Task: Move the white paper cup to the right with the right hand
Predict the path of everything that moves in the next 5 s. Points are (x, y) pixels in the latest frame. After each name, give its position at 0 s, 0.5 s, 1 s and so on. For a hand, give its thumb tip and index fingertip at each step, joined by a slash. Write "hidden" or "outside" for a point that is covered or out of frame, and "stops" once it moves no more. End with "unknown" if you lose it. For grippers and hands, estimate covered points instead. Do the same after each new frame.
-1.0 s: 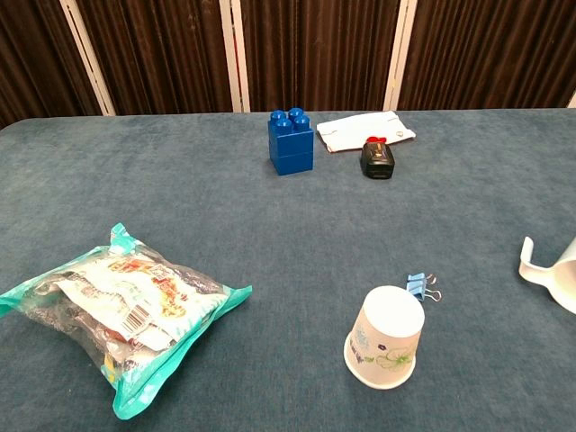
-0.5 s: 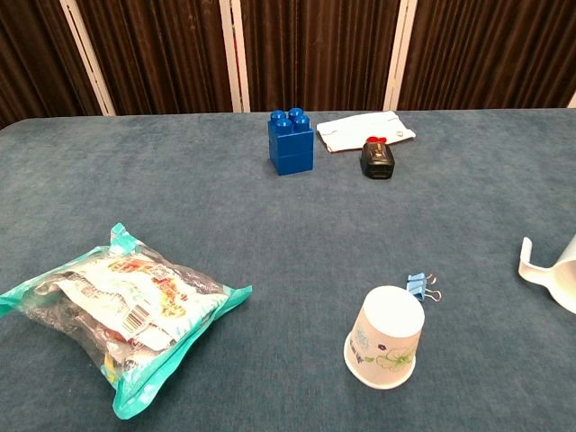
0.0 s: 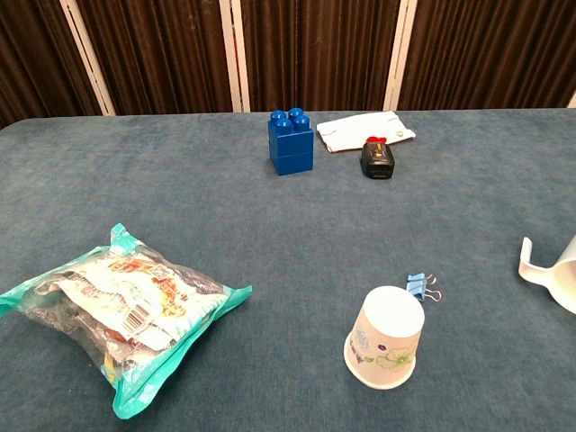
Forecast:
white paper cup with floral print: (384, 337) (384, 337) (384, 337) (384, 337) (384, 337) (392, 338) (413, 325) (434, 271) (443, 274) stops
black and white robot hand: outside (574, 286)/(498, 175) (514, 342)/(415, 226) (460, 370)/(371, 259) (432, 373)/(355, 273) (422, 367)/(365, 298) (431, 346)/(392, 302) (450, 287)/(416, 249) (459, 289)/(423, 240) (504, 273)/(448, 183) (557, 247)/(500, 156)

